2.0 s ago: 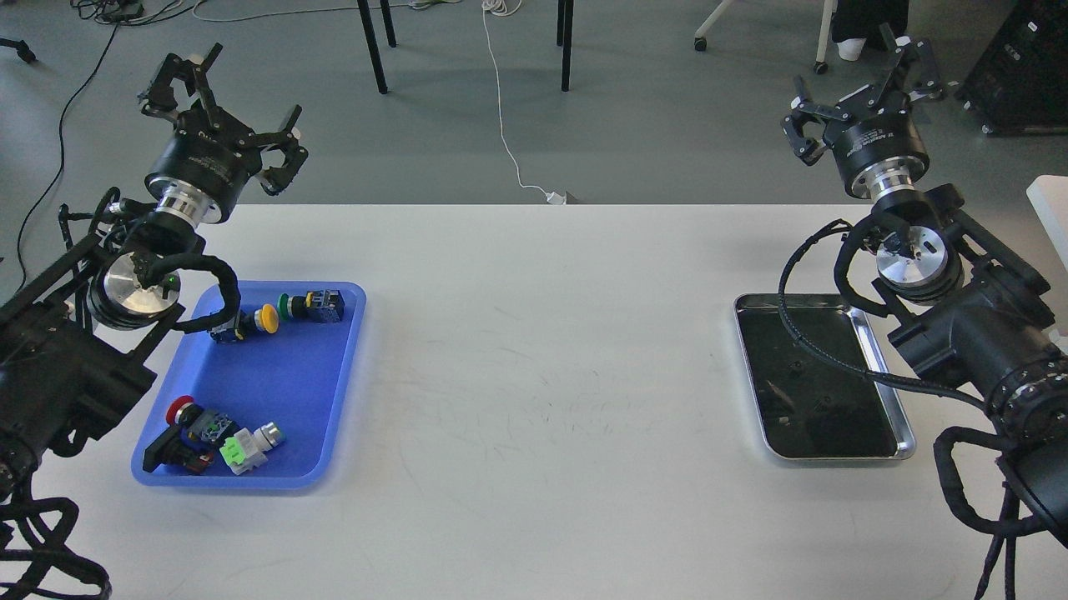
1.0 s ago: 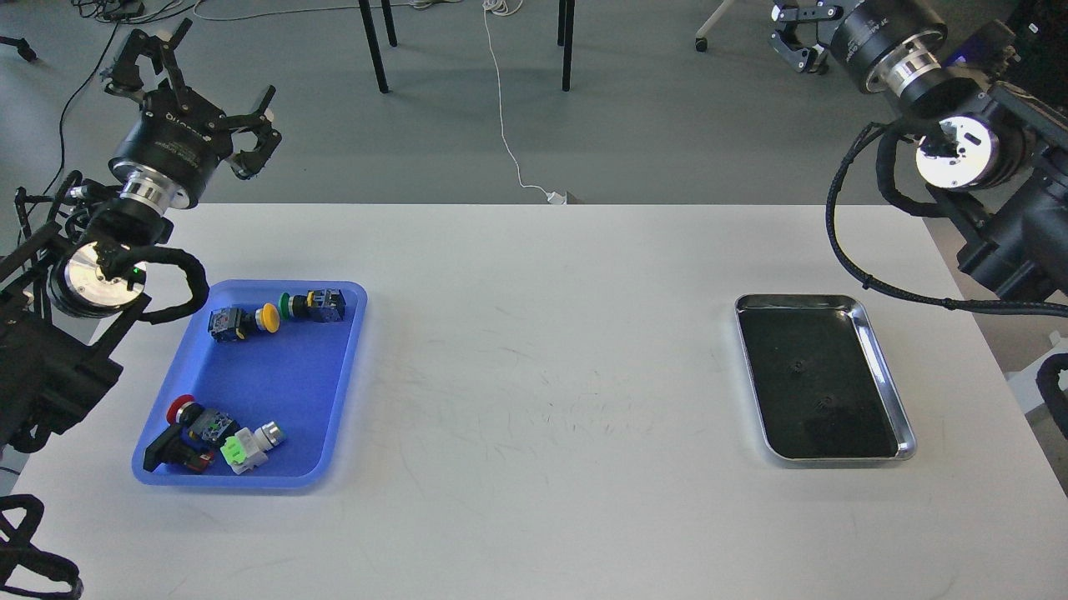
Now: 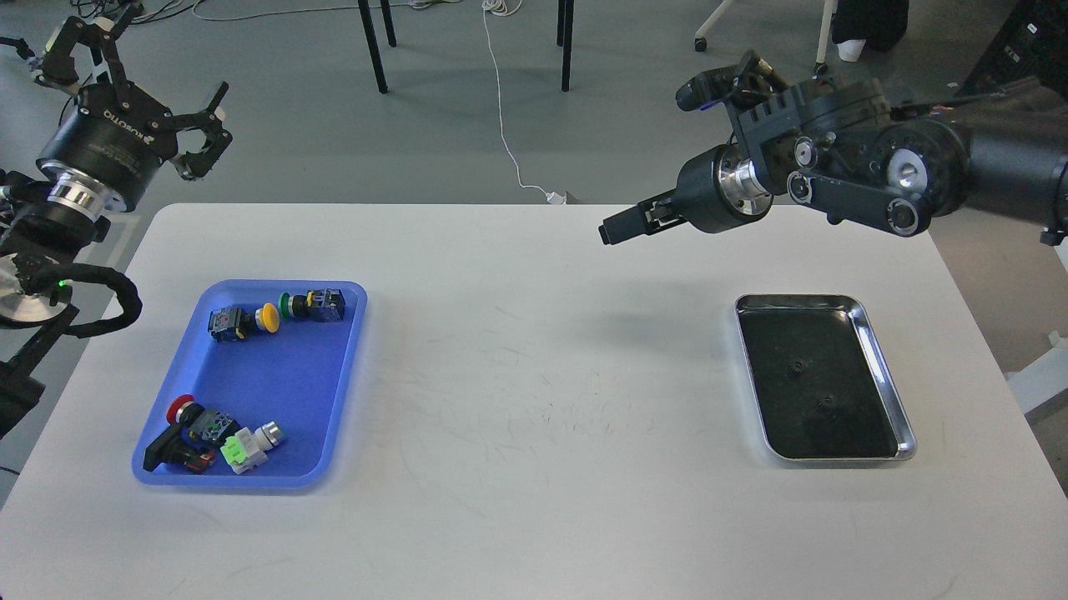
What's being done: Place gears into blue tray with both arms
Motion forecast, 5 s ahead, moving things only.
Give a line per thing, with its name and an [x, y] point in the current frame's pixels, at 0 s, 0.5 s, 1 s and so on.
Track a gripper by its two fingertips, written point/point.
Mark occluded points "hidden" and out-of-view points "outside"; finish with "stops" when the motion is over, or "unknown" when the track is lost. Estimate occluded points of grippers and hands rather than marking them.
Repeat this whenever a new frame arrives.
small black gear: [798, 363] [798, 363] [798, 363] [798, 363] [795, 363] [791, 363] [745, 299] [572, 357] [530, 398] [539, 397] [545, 398]
robot's left gripper: [132, 21]/[217, 87] [132, 19]/[218, 85] [131, 16]/[218, 82] [129, 14]/[215, 81] [127, 13]/[214, 80] [125, 13]/[212, 81] [119, 11]/[206, 78] outside/[198, 62] outside/[195, 66] outside/[182, 66] [87, 5]/[174, 79]
robot's right gripper: [619, 248]/[675, 228] [756, 343]/[809, 315] [771, 359]/[817, 340] [782, 375]/[813, 362] [783, 365]/[806, 354] [788, 365]/[795, 362] [748, 289]/[749, 289] [560, 354]/[561, 353] [528, 395]/[530, 394] [516, 398]/[566, 371] [458, 242]/[516, 246]

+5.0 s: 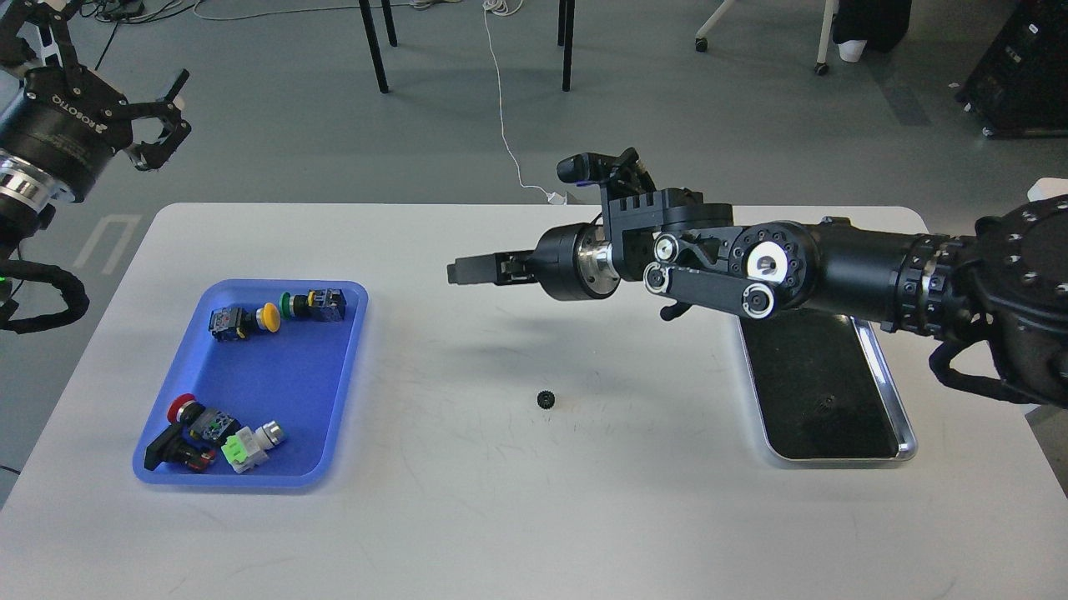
small black gear: [546, 398] [546, 398] [546, 398] hidden [546, 398] hidden hidden [524, 392] [523, 391] [501, 371] [346, 344]
robot's left gripper: [88, 6]/[173, 80] outside/[265, 66] [494, 143]/[460, 163] [640, 399]/[608, 349] [583, 411]/[568, 385] [558, 408]/[543, 384] [558, 401]/[543, 376] [542, 399]/[526, 376] [530, 403]/[522, 391] [516, 371]/[510, 364] [336, 350]/[329, 343]
robot's right gripper: [462, 232]/[519, 238] outside/[703, 65] [932, 48]/[861, 120] [1033, 99]/[941, 149] [1026, 104]/[935, 154] [1015, 101]/[924, 151] [1015, 91]/[923, 142] [1007, 77]/[914, 129] [998, 75]/[906, 126] [1002, 64]/[908, 117] [998, 61]/[904, 113]

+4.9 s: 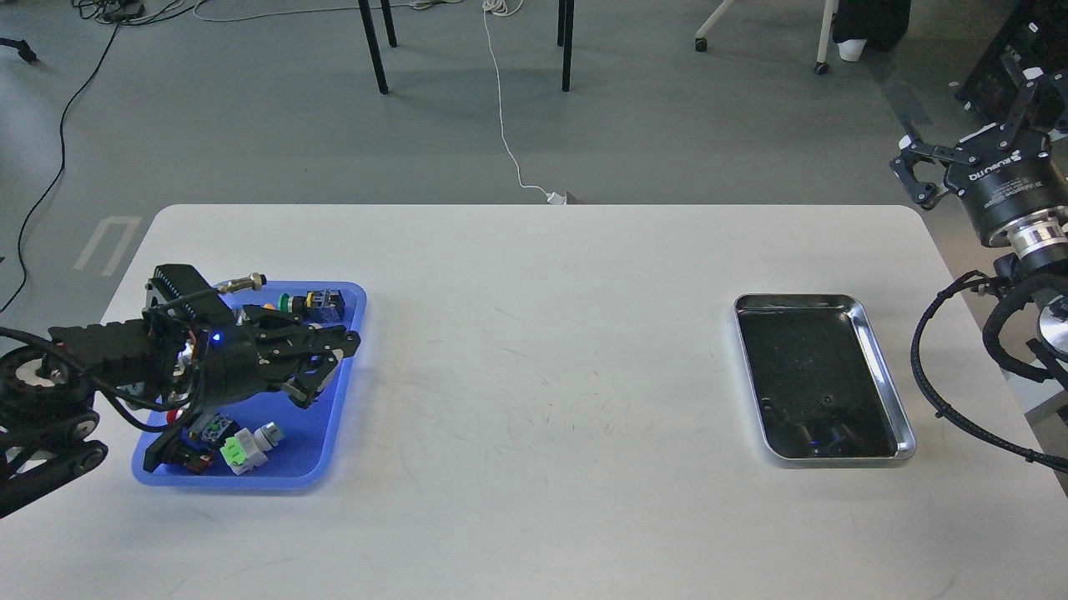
small black gear: [352, 340] [291, 380] stops
robot's left gripper: [353, 345]/[346, 338] [298, 386]/[280, 372] [302, 338]/[255, 320] [353, 204]/[310, 214] [356, 77]/[359, 138] [226, 12]/[288, 85] [213, 15]/[277, 87] [206, 15]/[270, 88] [202, 15]/[266, 88] [184, 6]/[251, 80] [175, 1]/[243, 76]
robot's right gripper: [1002, 59]/[908, 112] [986, 61]/[894, 113] [990, 62]/[897, 114] [1064, 68]/[968, 127] outside/[1045, 79] [789, 178]/[842, 183] [788, 374]/[830, 340] [776, 405]/[811, 375] [794, 417]/[820, 392] [805, 407]/[830, 382] [809, 411]/[828, 391]

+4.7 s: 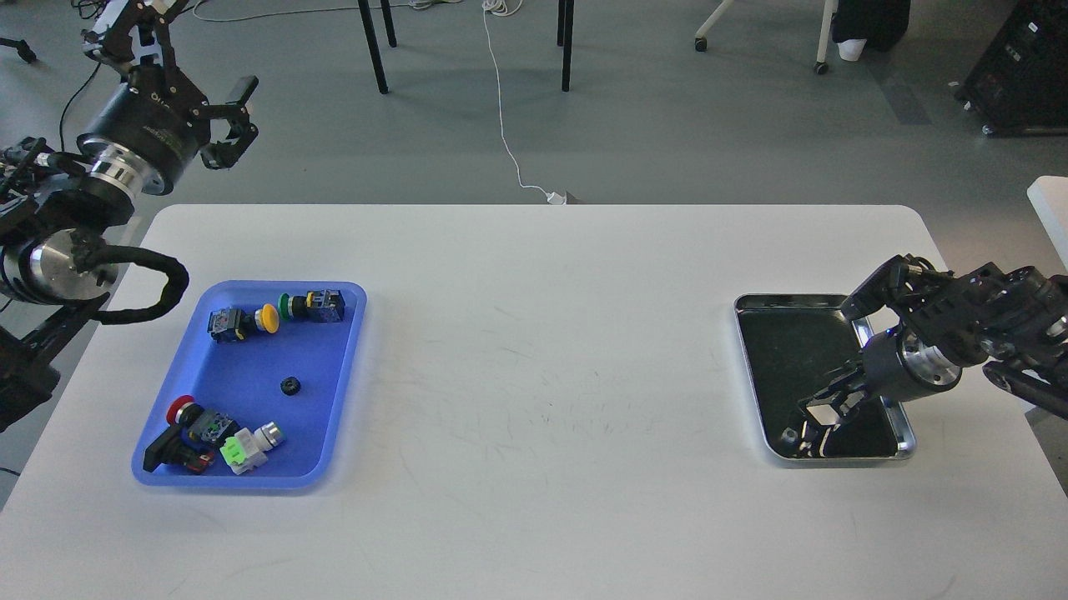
small black gear: [823, 400] [820, 404] [809, 394] [733, 348] [557, 374] [538, 401] hidden [549, 402] [549, 402] hidden [549, 402]
robot's left gripper: [176, 2]/[244, 77] [174, 1]/[242, 75] outside/[231, 73] outside/[232, 71] outside/[220, 72] outside/[222, 74] outside/[207, 69] outside/[279, 36] [533, 197]/[488, 190] [569, 394]/[543, 349] [578, 413]/[557, 381]
robot's right gripper: [807, 410]/[830, 386] [813, 409]/[828, 394] [823, 407]/[827, 402] [713, 342]/[717, 336] [537, 390]/[541, 383] [537, 421]/[553, 396] [528, 381]/[562, 346] [639, 167]/[676, 181] [839, 32]/[814, 102] [998, 87]/[919, 149] [1006, 96]/[924, 155]

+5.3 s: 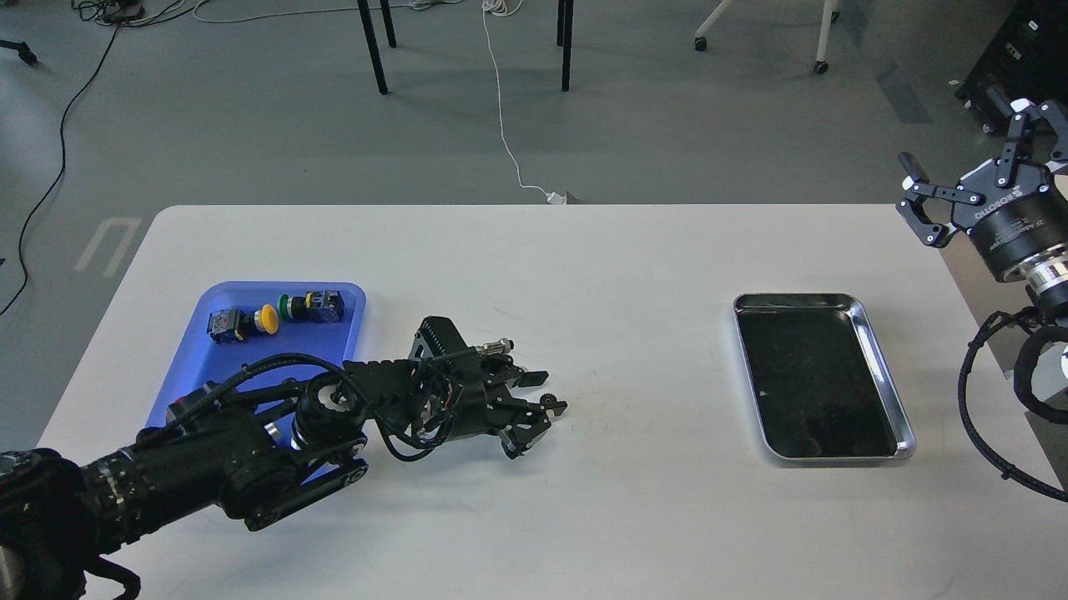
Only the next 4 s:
small black gear: [549, 402] [549, 402] [559, 400] [390, 307] [252, 355] [253, 369] stops
robot's left gripper: [564, 407]/[547, 383] [558, 406]/[549, 394] [565, 404]/[559, 395] [391, 309]/[383, 302] [257, 355]/[244, 349] [262, 357]/[212, 333] [155, 69]/[130, 112] outside/[173, 13] outside/[248, 42]
robot's right gripper: [988, 91]/[907, 151] [985, 91]/[903, 151] [992, 84]/[908, 144] [1026, 67]/[936, 129] [1024, 63]/[933, 125] [1031, 61]/[939, 124] outside/[981, 73] [995, 5]/[894, 61] [946, 7]/[853, 53]

